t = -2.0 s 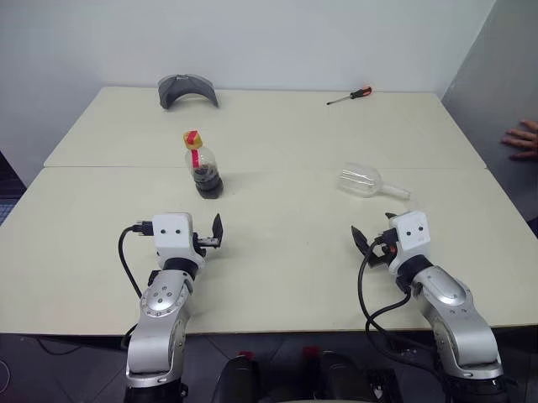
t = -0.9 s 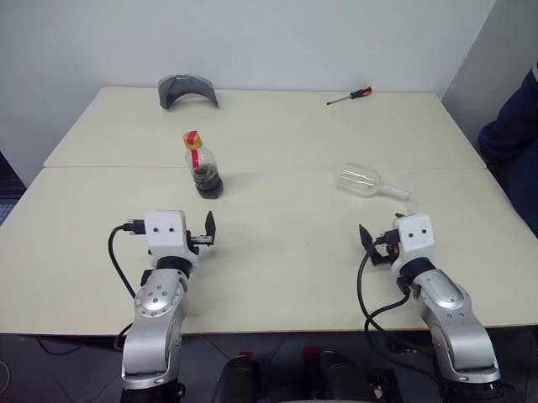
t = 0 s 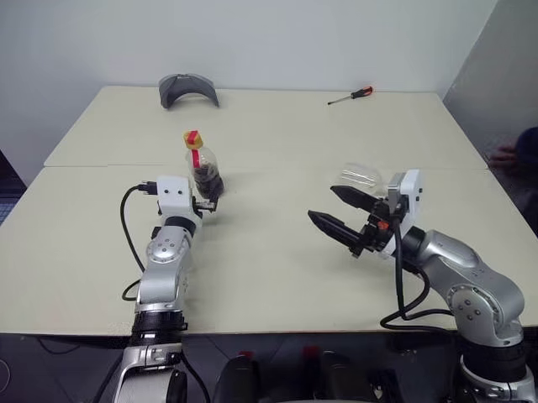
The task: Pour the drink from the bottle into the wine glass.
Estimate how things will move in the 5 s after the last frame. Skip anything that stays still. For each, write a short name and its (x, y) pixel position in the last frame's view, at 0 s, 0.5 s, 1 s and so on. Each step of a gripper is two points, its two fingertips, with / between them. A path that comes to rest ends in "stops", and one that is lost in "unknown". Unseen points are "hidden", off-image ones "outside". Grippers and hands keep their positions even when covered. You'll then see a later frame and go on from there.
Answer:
plastic bottle of dark drink: (203, 168) (203, 168) (203, 168) (204, 167) (215, 165) (253, 169) (270, 183) (274, 189) (276, 195) (277, 200) (287, 217)
yellow bottle cap with red tape: (192, 139) (192, 139) (192, 139) (193, 139) (207, 136) (251, 137) (270, 148) (274, 153) (274, 157) (273, 160) (282, 175)
left gripper: (170, 181)/(214, 182) (178, 172)/(222, 173) (179, 160)/(221, 158) (188, 159)/(220, 157) (200, 154)/(229, 156) (254, 155)/(271, 166) (277, 167)/(290, 180) (283, 172)/(295, 187) (285, 177)/(296, 193) (288, 182)/(298, 198) (304, 200)/(313, 217)
right gripper: (308, 211)/(330, 187) (308, 208)/(333, 187) (305, 207)/(331, 186) (304, 205)/(331, 184) (304, 199)/(331, 178) (289, 148)/(318, 128) (270, 141)/(297, 121) (263, 148)/(285, 130) (262, 153)/(277, 138) (261, 159)/(269, 146) (272, 172)/(273, 157)

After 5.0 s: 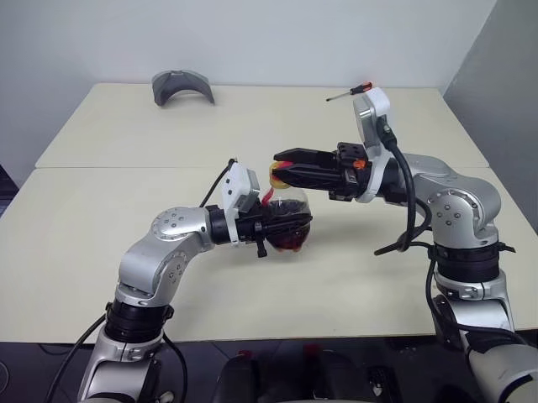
plastic bottle of dark drink: (287, 217) (281, 208) (280, 196) (280, 196) (281, 194) (281, 202) (279, 213) (278, 219) (271, 192) (271, 185) (272, 187)
yellow bottle cap with red tape: (282, 175) (277, 169) (277, 160) (277, 160) (280, 158) (279, 166) (278, 177) (277, 184) (267, 155) stops
left gripper: (304, 200)/(313, 217) (296, 191)/(305, 207) (291, 181)/(301, 196) (290, 181)/(300, 196) (292, 179)/(303, 194) (293, 189)/(302, 204) (295, 201)/(302, 217) (295, 209)/(301, 226) (282, 177)/(293, 191) (281, 170)/(292, 183) (282, 172)/(293, 186)
right gripper: (272, 172)/(273, 157) (269, 163)/(282, 141) (266, 151)/(288, 128) (261, 160)/(281, 136) (262, 161)/(277, 143) (263, 175)/(272, 154) (263, 197)/(270, 164) (266, 212)/(274, 169) (263, 165)/(285, 131) (259, 155)/(284, 122) (257, 156)/(282, 123)

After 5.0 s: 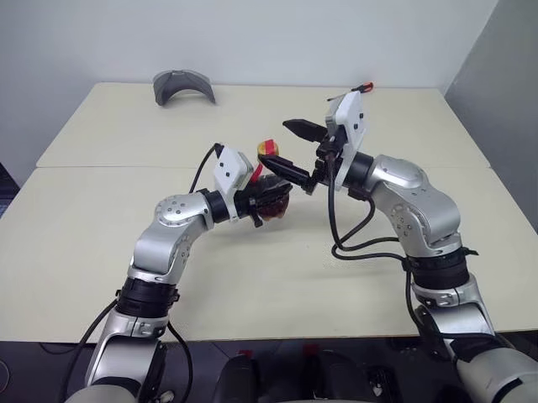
right gripper: (257, 156)/(282, 123) (292, 165)/(314, 135) (269, 160)/(292, 127) (258, 162)/(282, 129) (261, 165)/(283, 132) (290, 168)/(313, 138) (269, 168)/(291, 134) (262, 163)/(286, 131) (258, 162)/(282, 129) (266, 161)/(290, 128) (284, 167)/(307, 136)

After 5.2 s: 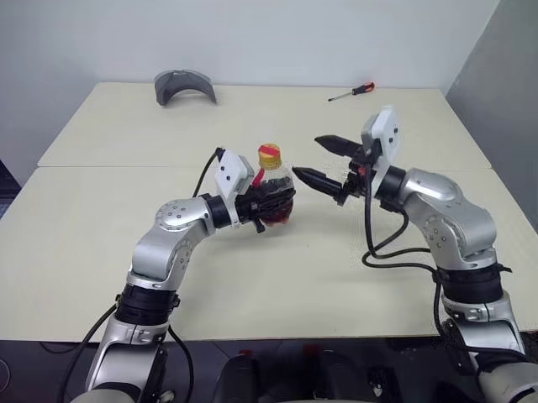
plastic bottle of dark drink: (274, 191) (274, 191) (274, 192) (274, 192) (274, 192) (274, 192) (274, 192) (274, 192) (275, 199) (279, 216) (279, 222)
yellow bottle cap with red tape: (270, 155) (270, 156) (270, 156) (270, 156) (270, 156) (270, 156) (270, 156) (270, 156) (270, 163) (273, 170) (292, 172)
left gripper: (285, 175)/(296, 191) (285, 176)/(296, 191) (285, 176)/(296, 191) (285, 176)/(296, 191) (285, 176)/(296, 191) (285, 176)/(296, 191) (285, 176)/(296, 191) (285, 176)/(296, 191) (289, 183)/(299, 199) (296, 202)/(304, 218) (296, 209)/(304, 226)
right gripper: (292, 169)/(314, 139) (273, 172)/(294, 141) (264, 164)/(287, 133) (272, 162)/(295, 131) (270, 162)/(292, 131) (263, 163)/(284, 132) (259, 162)/(277, 137) (262, 156)/(270, 142) (263, 163)/(269, 147) (268, 173)/(270, 154) (287, 176)/(289, 158)

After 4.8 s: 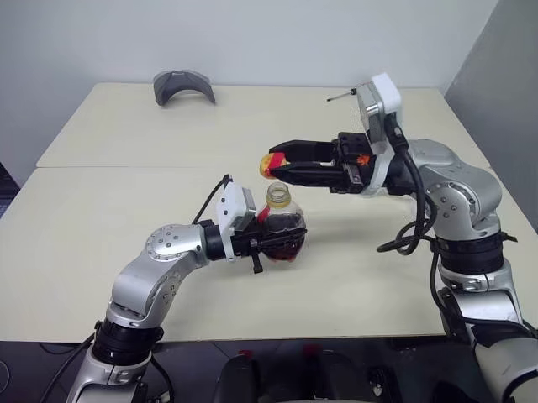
plastic bottle of dark drink: (281, 225) (276, 217) (277, 215) (279, 212) (282, 209) (263, 195) (209, 156) (147, 151) (166, 165) (165, 172) (166, 173)
yellow bottle cap with red tape: (273, 165) (321, 181) (369, 204) (380, 216) (386, 226) (386, 226) hidden hidden hidden hidden hidden
left gripper: (299, 212)/(307, 230) (292, 204)/(301, 220) (293, 201)/(302, 217) (295, 199)/(304, 215) (298, 196)/(308, 212) (274, 182)/(286, 196) (201, 146)/(225, 151) (130, 143)/(159, 141) (149, 155)/(177, 154) (146, 163)/(175, 162) (145, 169)/(187, 169)
right gripper: (269, 171)/(269, 150) (313, 183)/(319, 170) (359, 201)/(372, 196) (368, 211)/(387, 205) (370, 221)/(395, 212) (350, 205)/(384, 194) (282, 189)/(306, 161) (237, 185)/(261, 153) (240, 186)/(265, 155) stops

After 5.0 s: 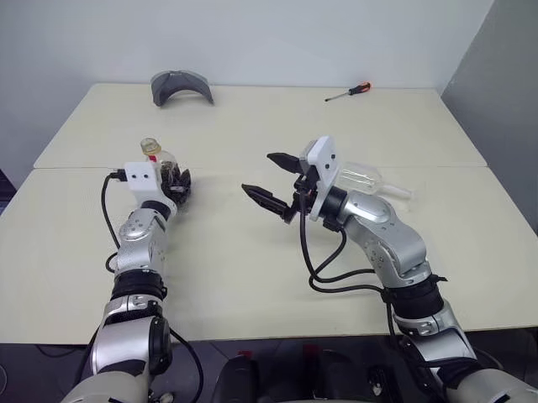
clear wine glass: (375, 185) (375, 185) (375, 185) (375, 185) (375, 185) (375, 185) (375, 185) (375, 182) (358, 168) (288, 144) (267, 149)
left gripper: (145, 169)/(187, 169) (142, 173)/(189, 173) (159, 187)/(202, 190) (211, 196)/(246, 207) (268, 197)/(293, 225) (280, 197)/(303, 226) (282, 200)/(306, 228) (284, 200)/(309, 227) (273, 210)/(300, 236) (228, 233)/(261, 249) (204, 246)/(240, 256)
right gripper: (241, 185)/(266, 155) (244, 186)/(269, 157) (255, 191)/(281, 163) (282, 201)/(308, 173) (362, 201)/(388, 174) (376, 201)/(396, 170) (382, 198)/(402, 166) (383, 185)/(390, 169) (362, 175)/(368, 168) (288, 161)/(297, 156) (265, 167)/(276, 165)

